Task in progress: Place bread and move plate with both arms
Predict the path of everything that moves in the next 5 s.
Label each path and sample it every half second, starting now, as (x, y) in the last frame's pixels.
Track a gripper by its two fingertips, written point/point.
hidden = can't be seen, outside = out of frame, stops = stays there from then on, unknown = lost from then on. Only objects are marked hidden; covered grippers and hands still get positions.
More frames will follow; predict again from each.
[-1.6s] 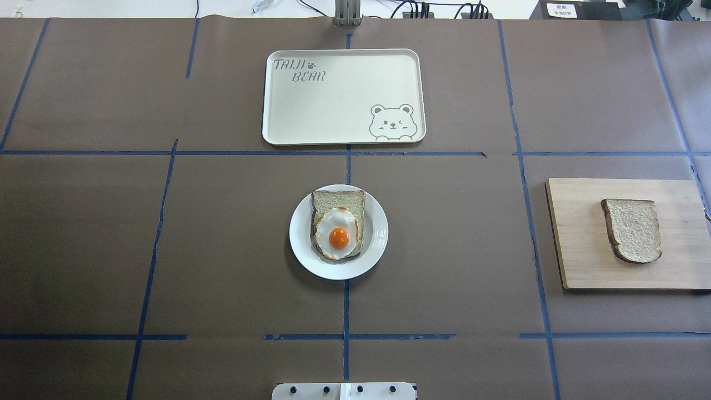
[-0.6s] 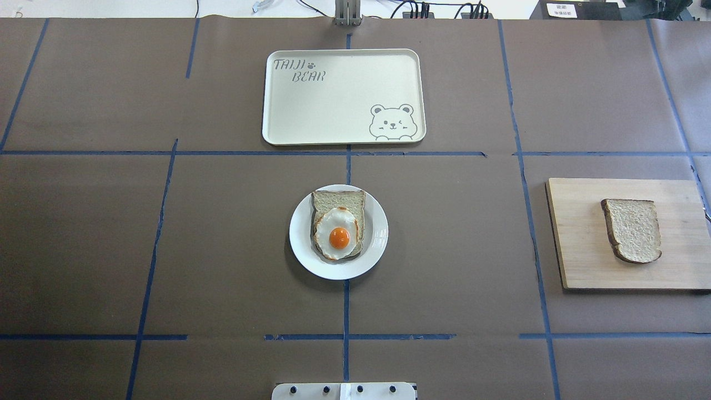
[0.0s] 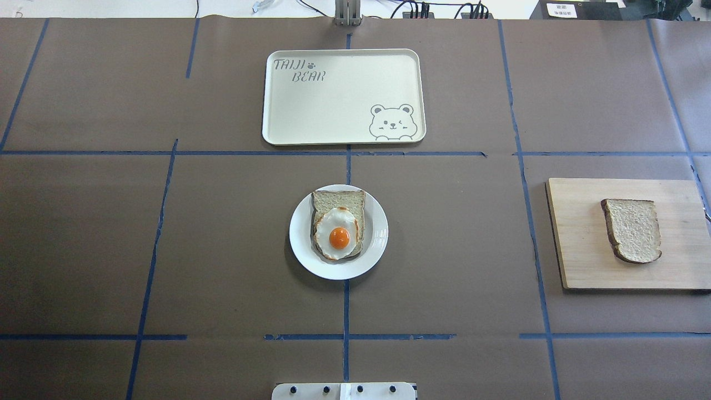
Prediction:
robot's right gripper: outside outside outside outside (682, 190)/outside (644, 208)/(681, 214) (638, 216)/(675, 221) (640, 219)/(671, 223) (643, 223)/(671, 226) (648, 225)/(658, 226) (649, 224)/(652, 224)

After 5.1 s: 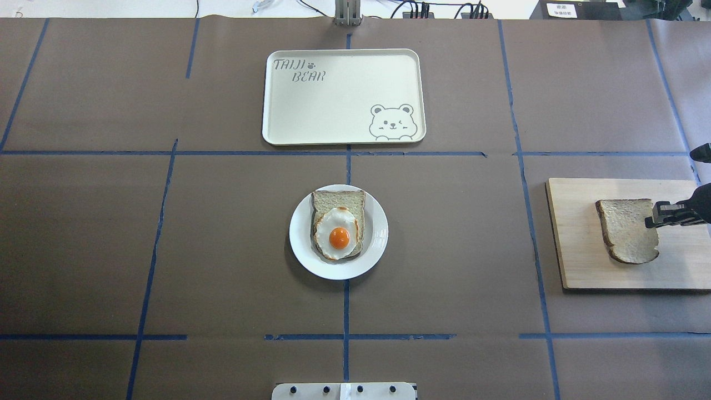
plain bread slice: (628, 230) (571, 202) (515, 173) (417, 168) (351, 198) (343, 211) (339, 221) stops
robot's left gripper: outside outside outside outside outside outside outside outside outside outside outside/(24, 132)
robot's right gripper: (647, 223)/(650, 224) (632, 215)/(633, 215) (564, 167)/(566, 167) (431, 163)/(433, 164) (368, 194)/(370, 195) (364, 205)/(366, 206) (360, 216)/(362, 217) (357, 216)/(361, 217) (348, 205)/(372, 212) (389, 151)/(422, 167) (462, 128)/(501, 136)

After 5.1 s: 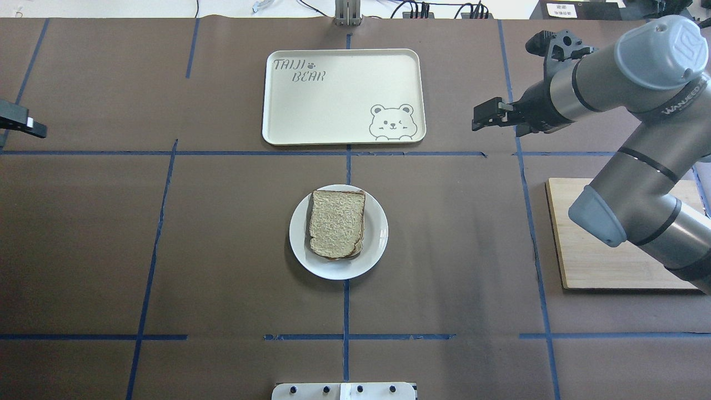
plain bread slice: (337, 223) (337, 223) (337, 223) (337, 223) (337, 223) (337, 223) (337, 223) (337, 223) (337, 223) (344, 221) (351, 220)
robot's left gripper: (4, 141)/(42, 133) (110, 150)/(144, 133) (179, 170)/(204, 148) (231, 192)/(250, 172) (268, 222)/(284, 209) (286, 228)/(299, 218) (289, 232)/(299, 224) (295, 235)/(305, 228) (299, 244)/(309, 237) (308, 249)/(316, 243) (316, 246)/(317, 245)
robot's right gripper: (473, 127)/(513, 132) (541, 128)/(587, 119) (588, 127)/(634, 116) (602, 125)/(646, 118) (605, 125)/(650, 118) stops

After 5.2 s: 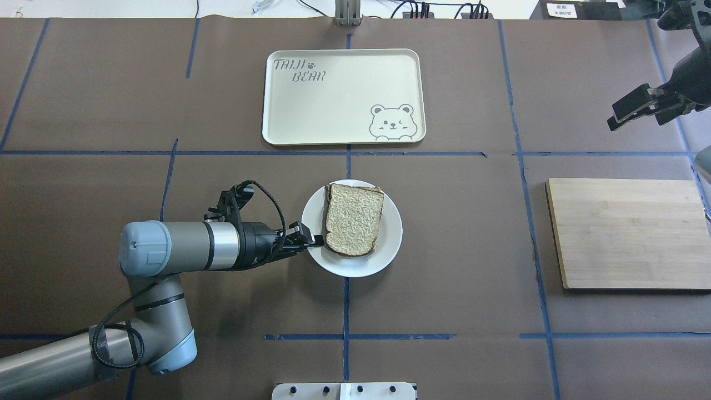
plain bread slice: (354, 219) (362, 190) (357, 122) (347, 78) (338, 72) (337, 75) stops
round white plate: (352, 228) (362, 200) (360, 133) (348, 89) (340, 82) stops
bread slice with fried egg: (352, 220) (361, 193) (356, 127) (346, 86) (337, 79) stops
robot's left gripper: (321, 242)/(323, 241) (333, 219)/(334, 218) (335, 153)/(336, 151) (335, 111)/(336, 109) (332, 105)/(332, 103) (314, 120)/(324, 95) (250, 121)/(276, 91) (151, 125)/(192, 110) (15, 108)/(65, 108) outside outside
robot's right gripper: (611, 126)/(656, 121) (621, 125)/(666, 120) (658, 128)/(703, 123) (689, 126)/outside (699, 129)/outside (701, 128)/outside outside outside outside outside outside

